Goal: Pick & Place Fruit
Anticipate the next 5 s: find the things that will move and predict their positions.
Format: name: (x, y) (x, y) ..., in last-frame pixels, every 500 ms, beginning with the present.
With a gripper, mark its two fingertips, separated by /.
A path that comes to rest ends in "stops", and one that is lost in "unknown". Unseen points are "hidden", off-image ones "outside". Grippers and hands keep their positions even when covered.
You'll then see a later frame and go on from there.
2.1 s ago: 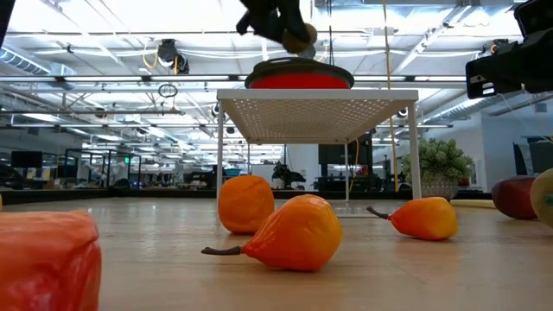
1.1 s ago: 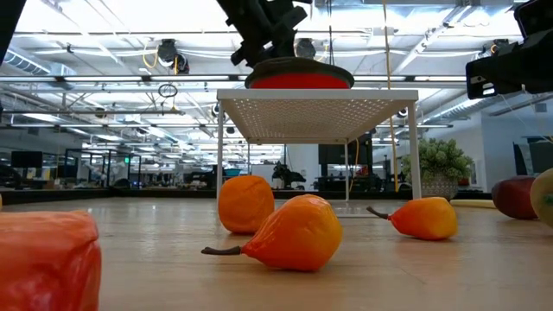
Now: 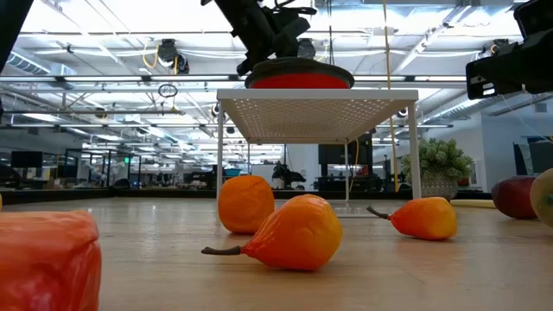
robot's left gripper: (291, 93)/(303, 88) (288, 90)/(304, 85) (274, 33)/(288, 21) (246, 18)/(254, 5) outside outside (29, 49)/(31, 46) outside outside outside outside

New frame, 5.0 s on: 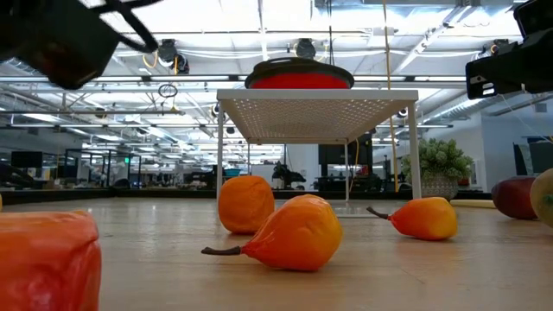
red fruit: hidden hidden hidden (19, 85) (110, 32) hidden hidden hidden hidden hidden hidden
robot's left gripper: outside outside outside outside (146, 65)/(143, 38) outside outside outside outside outside outside

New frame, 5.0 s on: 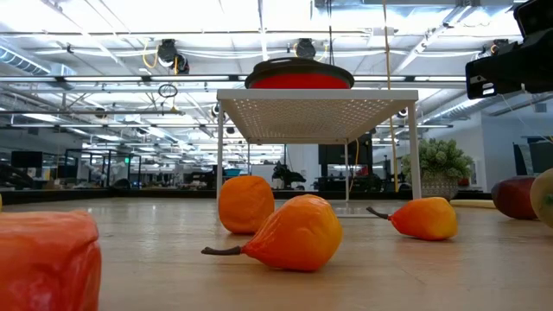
red fruit: hidden hidden hidden hidden hidden (294, 35) (284, 61) (280, 63) (279, 60) (281, 69) hidden
robot's left gripper: outside outside outside outside outside (299, 29)/(313, 25) (292, 65)/(305, 58) (287, 53)/(299, 43) (283, 68)/(296, 57) (287, 77)/(301, 66) (290, 88)/(305, 78)

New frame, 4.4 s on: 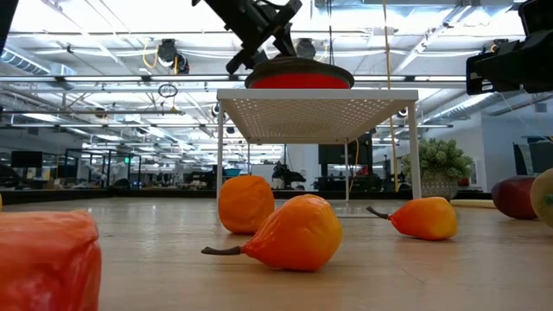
robot's left gripper: (286, 77)/(300, 66) (291, 85)/(305, 75) (292, 95)/(307, 85) (293, 98)/(307, 90) (293, 98)/(307, 90) (292, 98)/(307, 90) (291, 99)/(309, 88) (296, 94)/(315, 82) (304, 90)/(322, 75) (303, 57)/(320, 36) (276, 41)/(294, 22)

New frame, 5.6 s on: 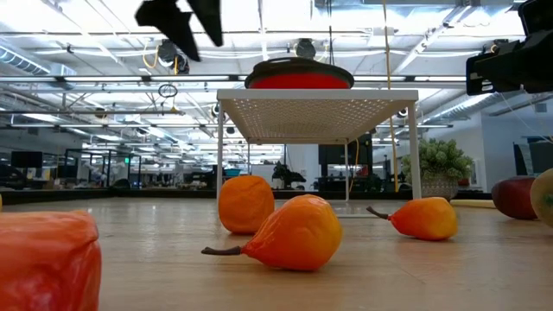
robot's left gripper: (203, 62)/(224, 46) (133, 58)/(153, 45) (88, 45)/(110, 30) (66, 50)/(89, 39) (3, 114)/(29, 120) outside/(2, 173) outside outside outside outside outside

